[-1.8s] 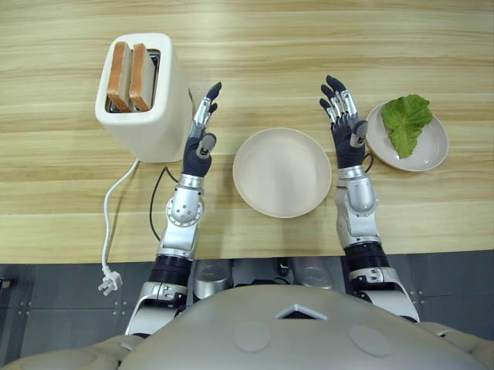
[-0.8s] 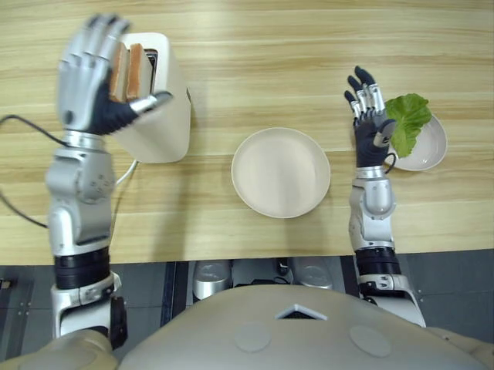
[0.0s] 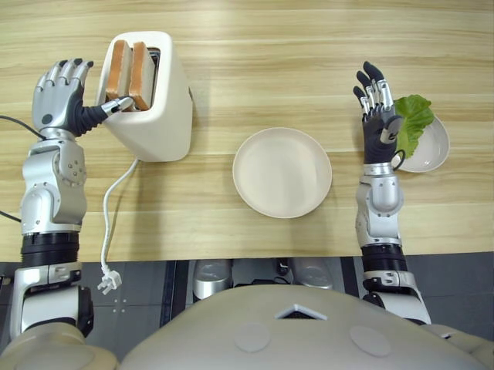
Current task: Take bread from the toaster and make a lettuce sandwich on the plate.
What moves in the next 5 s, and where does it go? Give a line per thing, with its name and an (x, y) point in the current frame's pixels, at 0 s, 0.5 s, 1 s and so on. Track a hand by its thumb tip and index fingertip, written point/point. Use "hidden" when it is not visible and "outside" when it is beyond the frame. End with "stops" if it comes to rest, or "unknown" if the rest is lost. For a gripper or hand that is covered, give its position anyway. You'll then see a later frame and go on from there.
bread slice: (123, 82) (117, 75) (177, 100) (236, 125) (284, 150) (289, 168) (291, 173) stops
bread slice: (144, 81) (140, 79) (141, 78) (141, 77) (142, 77) (141, 78) (143, 77) (147, 76) (148, 75) (150, 72) (151, 71)
green lettuce leaf: (408, 123) (408, 123) (409, 124) (411, 124) (411, 124) (408, 122) (409, 122) (401, 124) (368, 108) (309, 114) (278, 158)
left robot hand: (132, 100)/(93, 63) (116, 92)/(100, 72) (169, 104)/(158, 88) (222, 116)/(217, 103) (266, 131)/(265, 121) (274, 150)/(270, 136) (273, 136)/(266, 108) (267, 123)/(259, 89) (225, 88)/(199, 54) (146, 43)/(94, 3) (124, 59)/(74, 11)
right robot hand: (400, 117)/(366, 62) (391, 120)/(360, 67) (400, 121)/(392, 72) (410, 121)/(424, 76) (412, 126)/(445, 87) (392, 146)/(422, 119) (393, 151)/(415, 130) (409, 148)/(417, 130) (385, 122)/(389, 103) (329, 123)/(326, 103) (300, 164)/(290, 142)

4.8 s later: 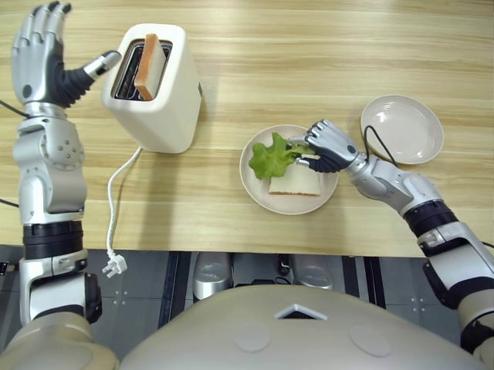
bread slice: (151, 71) (150, 72) (149, 72) (151, 71) (147, 68) (147, 44) (237, 92) (288, 146) (276, 147) (274, 150) (283, 151)
green lettuce leaf: (276, 156) (281, 160) (285, 163) (289, 164) stops
left robot hand: (120, 55)/(69, 6) (129, 65)/(81, 19) (139, 76)/(93, 32) (144, 77)/(118, 52) (145, 85)/(130, 63) (140, 44)/(123, 18) (232, 64)/(216, 49) (289, 121)/(280, 109) (271, 123)/(261, 114) (265, 128)/(255, 121) (274, 128)/(263, 122)
right robot hand: (296, 160)/(288, 143) (304, 170)/(293, 140) (313, 181)/(298, 138) (314, 171)/(299, 122) (312, 171)/(297, 120) (315, 160)/(306, 106) (340, 168)/(331, 84) (322, 207)/(294, 134) (318, 209)/(290, 136) (318, 212)/(290, 138) (316, 212)/(288, 142)

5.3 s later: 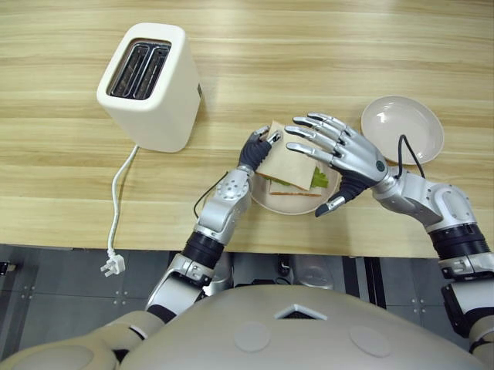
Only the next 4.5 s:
bread slice: (296, 172) (305, 175) (306, 172) (311, 173) (312, 172) (315, 175) (317, 176) (314, 160) (311, 120) (315, 101)
bread slice: (289, 156) (299, 164) (301, 159) (307, 161) (308, 158) (312, 159) (315, 161) (314, 143) (314, 103) (319, 84)
green lettuce leaf: (290, 164) (300, 167) (302, 165) (308, 165) (308, 164) (312, 166) (314, 168) (312, 152) (310, 114) (315, 96)
large beige plate: (290, 170) (297, 173) (299, 170) (305, 171) (305, 170) (308, 172) (310, 173) (308, 155) (306, 113) (310, 94)
left robot hand: (279, 134)/(269, 128) (286, 144)/(280, 135) (280, 122)/(282, 134) (245, 83)/(253, 83) (235, 93)/(242, 91) (245, 138)/(249, 133) (268, 179)/(269, 186) (276, 183)/(277, 196) (265, 141)/(267, 155) (259, 126)/(260, 142)
right robot hand: (316, 214)/(286, 145) (315, 216)/(284, 162) (319, 205)/(295, 162) (322, 198)/(304, 162) (336, 170)/(322, 132) (387, 115)/(386, 96) (367, 173)/(368, 175) (339, 190)/(340, 205) (307, 151)/(307, 166) (297, 132)/(295, 146)

